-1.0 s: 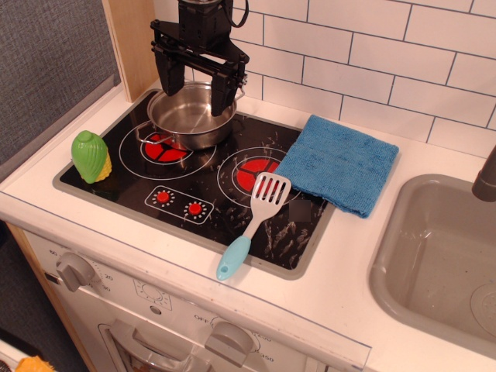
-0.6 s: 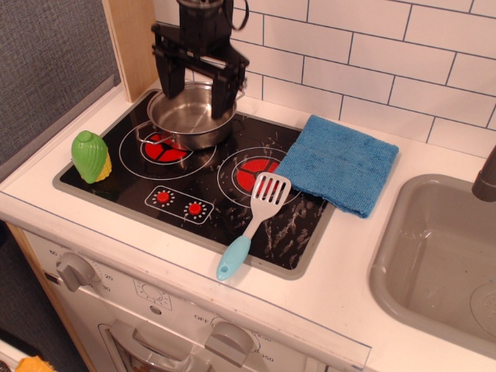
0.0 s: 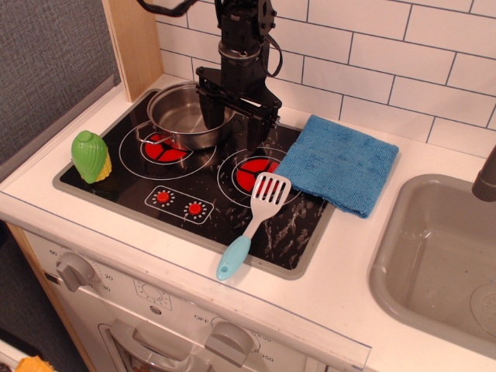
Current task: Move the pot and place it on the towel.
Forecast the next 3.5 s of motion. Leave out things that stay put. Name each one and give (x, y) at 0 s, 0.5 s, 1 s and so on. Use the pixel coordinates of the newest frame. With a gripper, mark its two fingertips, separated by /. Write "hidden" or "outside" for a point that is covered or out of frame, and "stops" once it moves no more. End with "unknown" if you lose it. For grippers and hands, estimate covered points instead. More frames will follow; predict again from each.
steel pot: (191, 116) (201, 115) (204, 115) (275, 108) (317, 124) (316, 139) (320, 143) (320, 143)
black robot gripper: (212, 129)/(253, 150) (230, 126)/(248, 138) (233, 122)/(246, 136) (306, 122)/(317, 133) (349, 140)/(362, 152) (344, 148)/(363, 163) (336, 131)/(384, 153) (312, 114)/(367, 134)

